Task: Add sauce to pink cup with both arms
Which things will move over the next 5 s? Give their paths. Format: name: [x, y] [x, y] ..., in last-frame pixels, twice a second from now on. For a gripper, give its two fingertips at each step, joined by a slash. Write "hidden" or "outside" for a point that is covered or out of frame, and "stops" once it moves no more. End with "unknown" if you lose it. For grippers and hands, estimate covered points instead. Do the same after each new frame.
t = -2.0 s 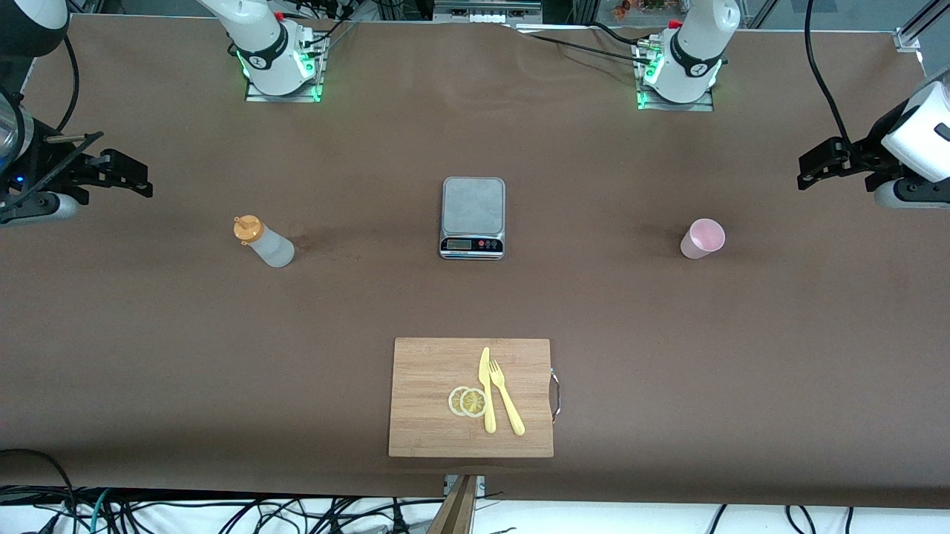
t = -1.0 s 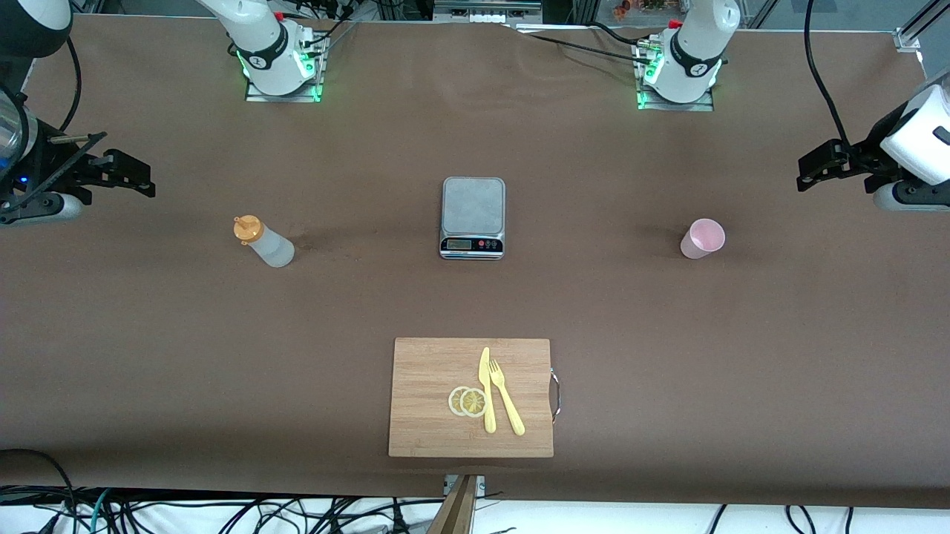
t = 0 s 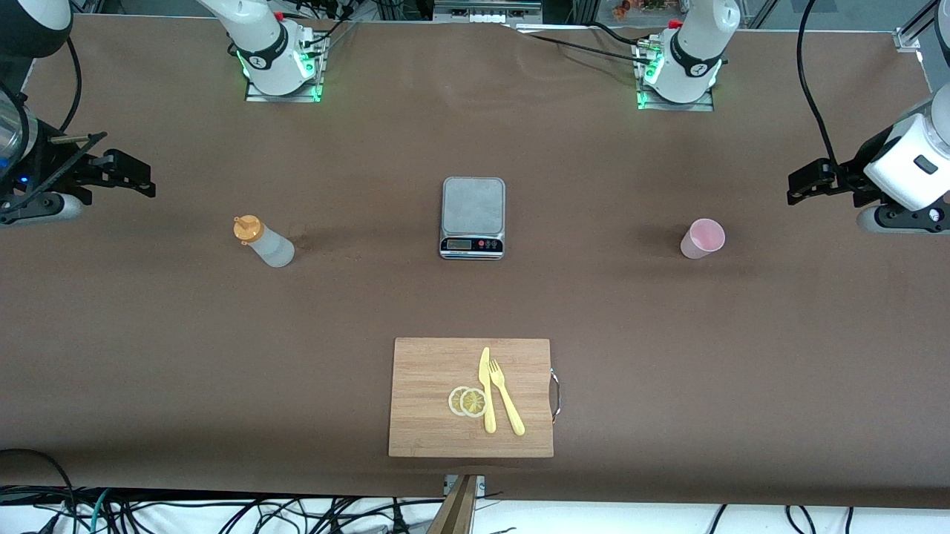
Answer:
pink cup: [702, 239] [702, 239] [702, 239] [702, 239] [702, 239] [702, 239] [703, 238] [693, 239] [600, 227] [524, 215] hidden
robot's left gripper: [792, 197]/[851, 198] [787, 195]/[845, 197] [771, 214]/[821, 217] [720, 222]/[761, 227] [700, 226]/[739, 232] [702, 235]/[729, 239] [719, 240]/[720, 240] [714, 240]/[716, 240] [612, 226]/[614, 226] [520, 204]/[521, 203] [492, 186]/[494, 186]

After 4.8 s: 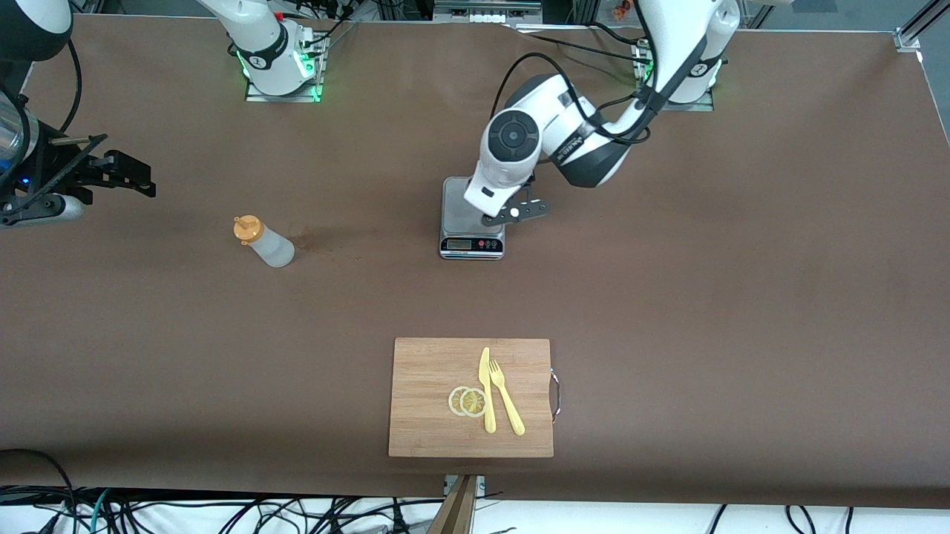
robot's left gripper: [499, 188]/[501, 188] [489, 195]/[491, 195] [483, 201]/[496, 197] [494, 195]/[534, 182] [572, 209]/[620, 192] [644, 236]/[696, 226] [742, 217]/[800, 220] [754, 197]/[811, 204] [767, 189]/[825, 195] [779, 185]/[838, 186] [774, 185]/[833, 187]
robot's right gripper: [92, 198]/[150, 191] [94, 194]/[152, 187] [93, 194]/[151, 186] [100, 199]/[156, 187] [109, 205]/[148, 167] [150, 233]/[164, 188] [182, 254]/[184, 210] [206, 257]/[204, 216] [231, 255]/[230, 216] [247, 264]/[247, 226] [269, 270]/[270, 232]

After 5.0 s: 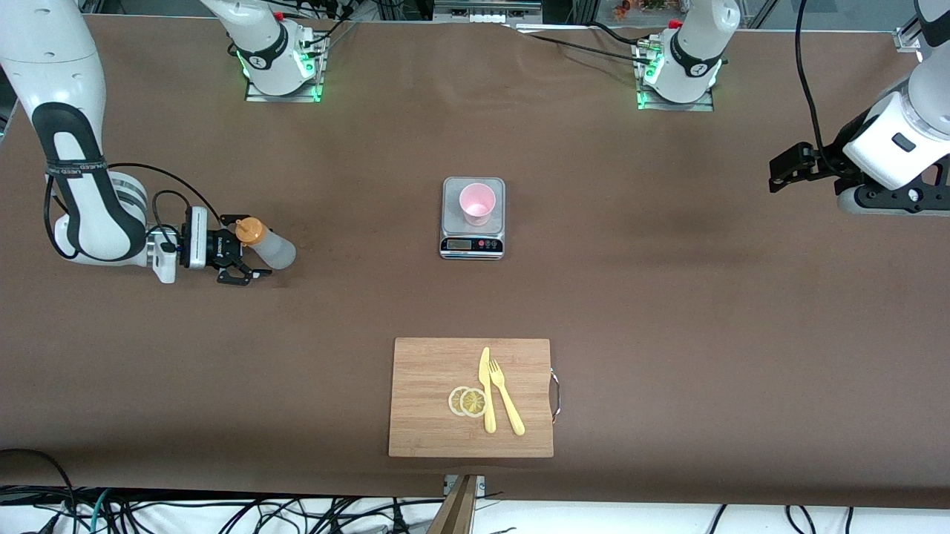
sauce bottle with orange cap: [266, 243] [267, 251] [270, 253] [290, 252] [336, 240] [372, 219] [385, 200] [392, 192] [399, 187] stops
robot's right gripper: [270, 270]/[270, 233] [274, 264]/[275, 243] [269, 267]/[269, 249] [288, 266]/[289, 246] [325, 261]/[328, 241] [365, 221]/[370, 203] [369, 205]/[375, 188] [378, 202]/[383, 185] [382, 194]/[387, 177] stops

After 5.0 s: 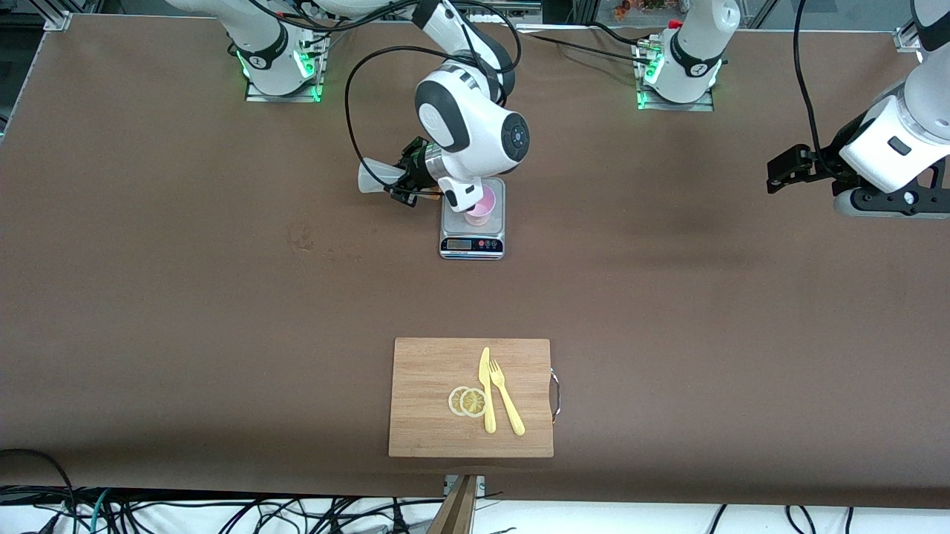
sauce bottle with orange cap: [405, 184] [409, 187] [409, 188] [402, 192] [365, 207] [322, 224] [279, 241] [255, 249] [257, 251] [274, 255] [276, 254]
robot's right gripper: [386, 190]/[391, 172] [390, 192]/[394, 176] [389, 193]/[393, 177] [385, 196]/[390, 180] [367, 209]/[374, 193] [302, 220]/[309, 202] [273, 249]/[277, 230] [258, 261]/[260, 242] [258, 258]/[258, 242] [281, 263]/[281, 247] [277, 277]/[277, 241]

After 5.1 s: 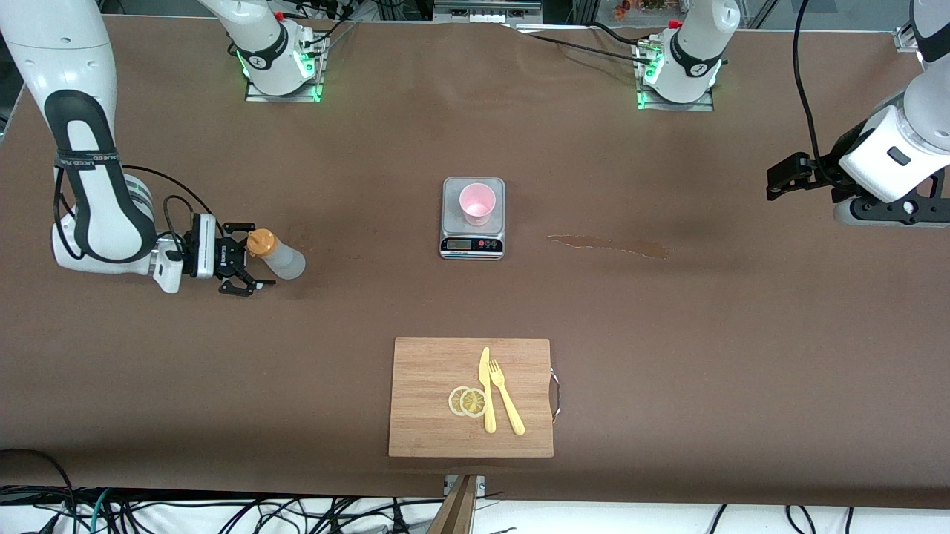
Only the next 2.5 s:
robot's left gripper: [772, 193]/[831, 195] [779, 191]/[838, 193] [781, 192]/[840, 193] [788, 192]/[848, 192] stops
robot's right gripper: [273, 281]/[274, 242] [221, 276]/[219, 236] [157, 251]/[165, 203] [138, 227]/[175, 186] [133, 192]/[188, 177] [101, 170]/[161, 161]

